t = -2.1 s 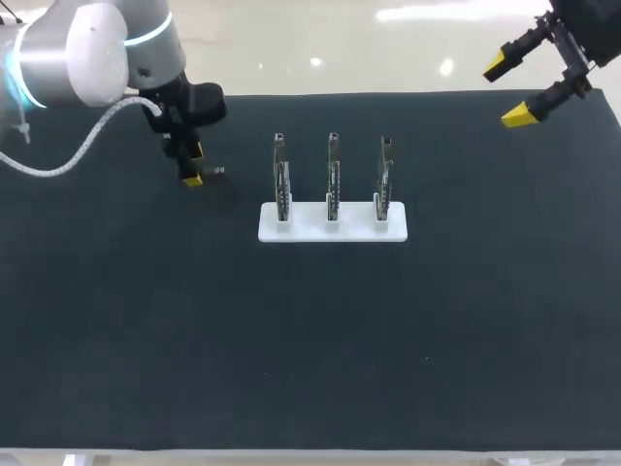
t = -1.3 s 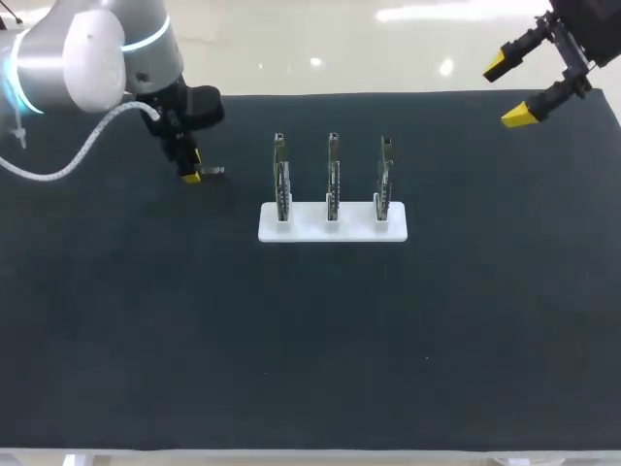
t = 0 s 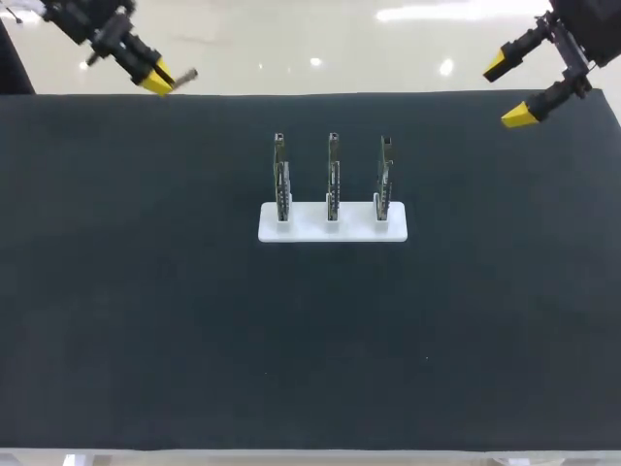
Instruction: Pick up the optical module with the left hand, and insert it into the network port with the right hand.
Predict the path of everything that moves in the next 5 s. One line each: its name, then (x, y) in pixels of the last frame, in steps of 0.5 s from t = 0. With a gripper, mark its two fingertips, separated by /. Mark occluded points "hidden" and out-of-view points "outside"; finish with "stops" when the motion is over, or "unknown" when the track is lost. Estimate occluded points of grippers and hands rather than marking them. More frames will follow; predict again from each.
small metal optical module: (180, 83) (145, 65) (148, 63) (202, 67) (266, 77) (329, 89) (340, 96) stops
robot's left gripper: (172, 81)/(164, 94) (143, 66)/(133, 81) (142, 68)/(133, 84) (204, 68)/(196, 85) (271, 83)/(266, 101) (324, 92)/(322, 111) (337, 102)/(337, 121) stops
robot's right gripper: (504, 121)/(488, 79) (504, 121)/(488, 79) (504, 121)/(488, 79) (504, 121)/(488, 79) (504, 121)/(488, 79) (504, 121)/(488, 79) (504, 121)/(488, 79) (504, 121)/(488, 79) (504, 121)/(488, 79) (476, 106)/(464, 66) (409, 92)/(410, 55)

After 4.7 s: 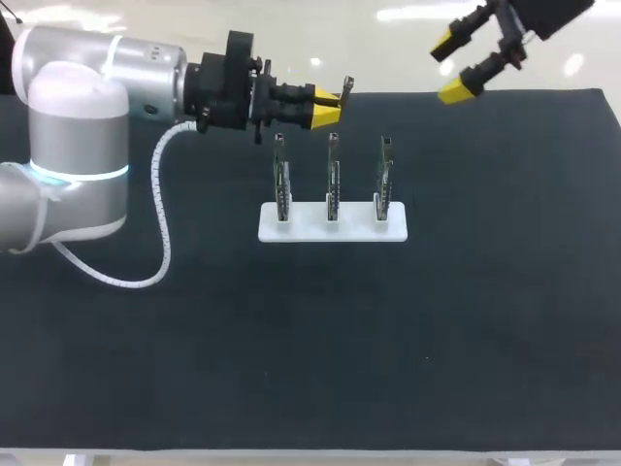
small metal optical module: (344, 96) (344, 96) (344, 96) (344, 96) (344, 96) (344, 96) (343, 96) (344, 96) (344, 96) (344, 96) (361, 98)
robot's left gripper: (339, 100)/(338, 118) (339, 100)/(338, 118) (339, 100)/(338, 118) (339, 100)/(338, 118) (339, 100)/(338, 118) (339, 100)/(339, 118) (339, 90)/(338, 128) (324, 92)/(322, 135) (273, 94)/(265, 136) (243, 88)/(228, 130) (241, 88)/(226, 129)
robot's right gripper: (445, 98)/(437, 59) (390, 92)/(394, 55) (352, 94)/(362, 56) (343, 99)/(352, 62) (345, 93)/(349, 74) (345, 87)/(347, 81) (345, 88)/(347, 82) (346, 88)/(347, 82) (346, 87)/(347, 81) (346, 86)/(347, 80) (361, 89)/(361, 83)

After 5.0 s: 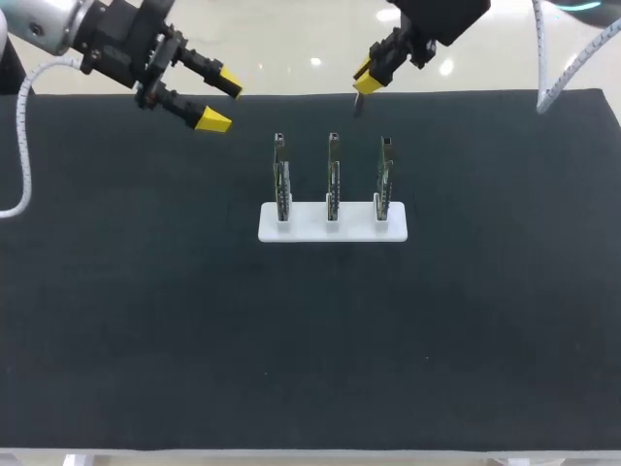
small metal optical module: (361, 98) (380, 105) (383, 111) (386, 117) (388, 120) (389, 122) stops
robot's right gripper: (361, 89)/(361, 83) (380, 97)/(379, 91) (383, 107)/(382, 101) (385, 108)/(384, 102) (387, 109)/(386, 104) (388, 111)/(386, 106) stops

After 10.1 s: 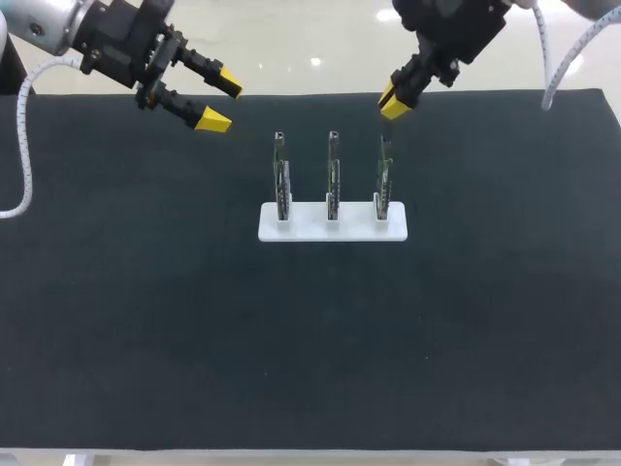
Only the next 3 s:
small metal optical module: (388, 126) (389, 127) (389, 128) (388, 135) (386, 141) (386, 146) (385, 149)
robot's right gripper: (387, 114)/(386, 109) (390, 113)/(386, 90) (391, 106)/(390, 103) (389, 114)/(389, 113) (387, 124)/(387, 124) (386, 132)/(386, 132) (385, 135)/(385, 134)

